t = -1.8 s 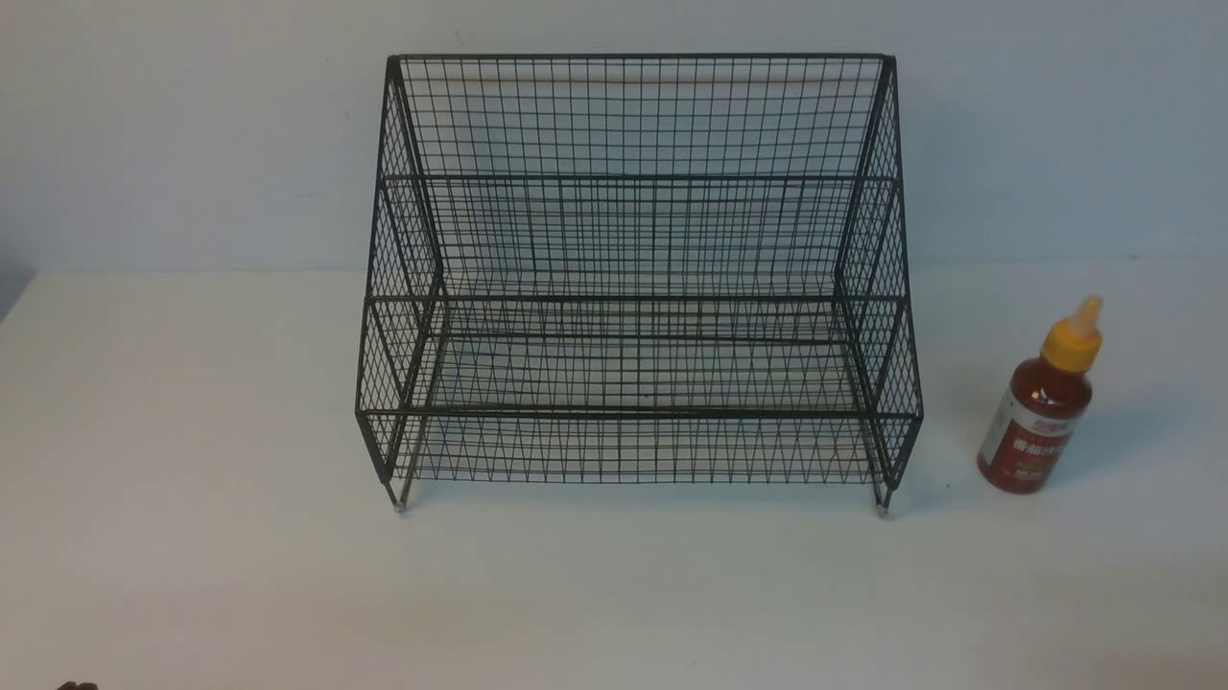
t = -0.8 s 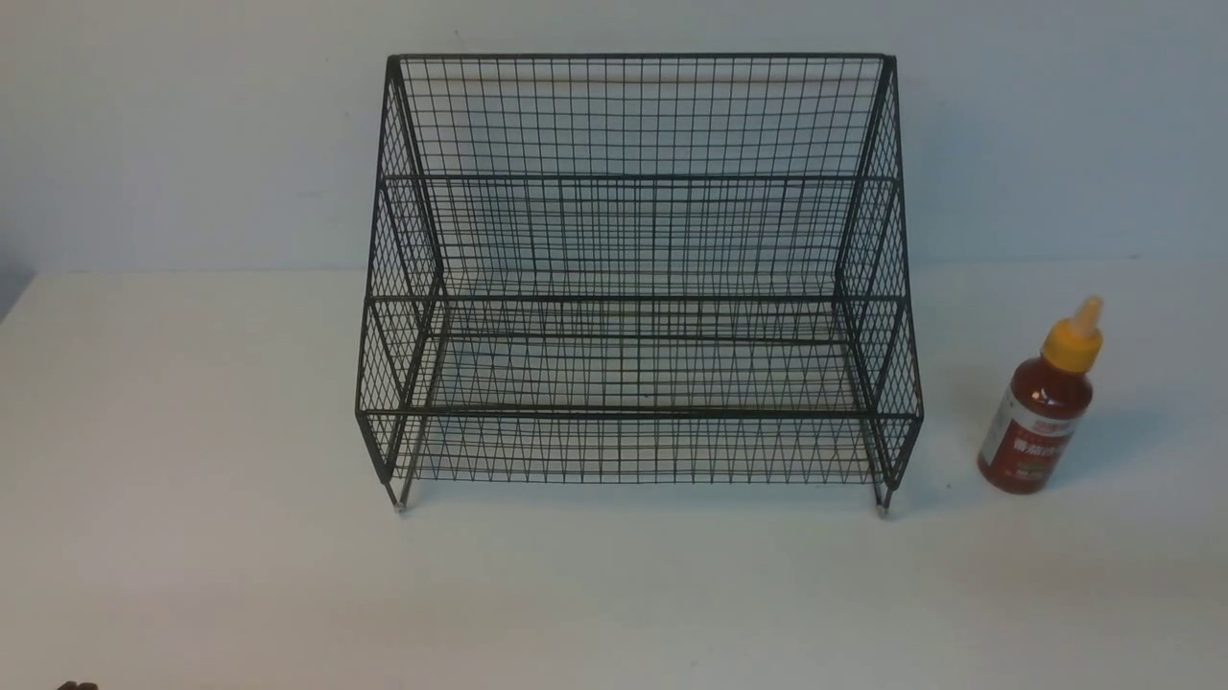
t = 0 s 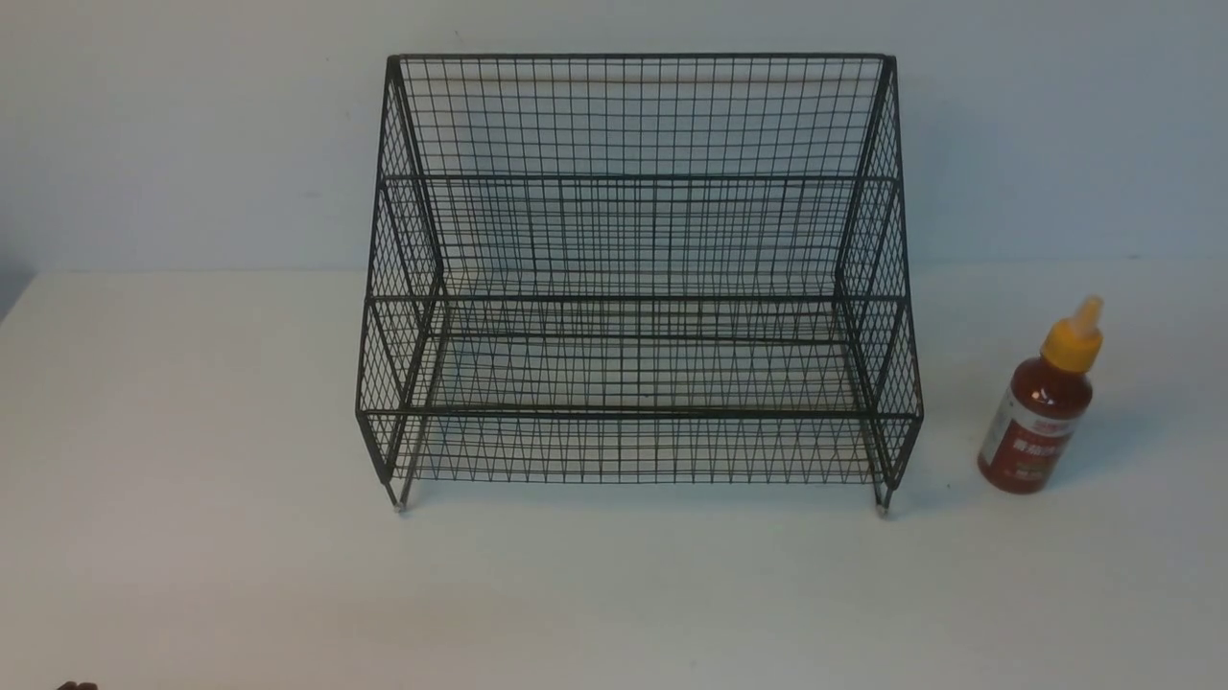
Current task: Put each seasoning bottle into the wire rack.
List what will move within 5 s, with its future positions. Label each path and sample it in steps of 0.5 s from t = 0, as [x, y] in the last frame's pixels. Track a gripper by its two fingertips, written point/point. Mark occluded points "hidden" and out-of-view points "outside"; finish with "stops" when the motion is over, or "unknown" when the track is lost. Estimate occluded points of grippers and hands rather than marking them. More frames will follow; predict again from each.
red sauce bottle with yellow cap: [1038, 408] [1041, 408] [1044, 408] [1060, 350] [1095, 204] [962, 141] [838, 176] [817, 229] [806, 265] [797, 286] [791, 301]
robot's right gripper: outside [1178, 207]/[1216, 205] [1054, 288]/[1125, 290] [1035, 340]/[1076, 338] [1195, 110]/outside [932, 0]/outside [805, 70]/[840, 58] [775, 176]/[805, 162] [766, 192]/[795, 176] [753, 208]/[791, 189] [790, 128]/[835, 109]

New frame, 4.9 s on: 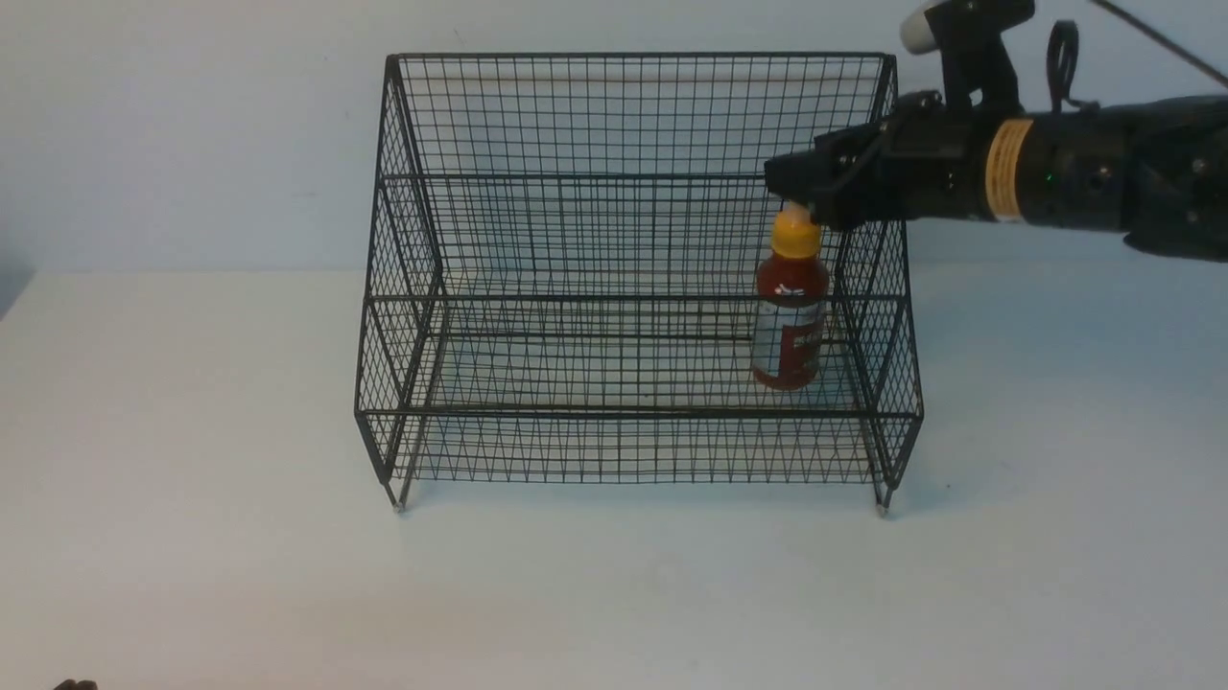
robot's right gripper: [773, 171]/[815, 151] outside outside outside outside outside outside outside outside stops

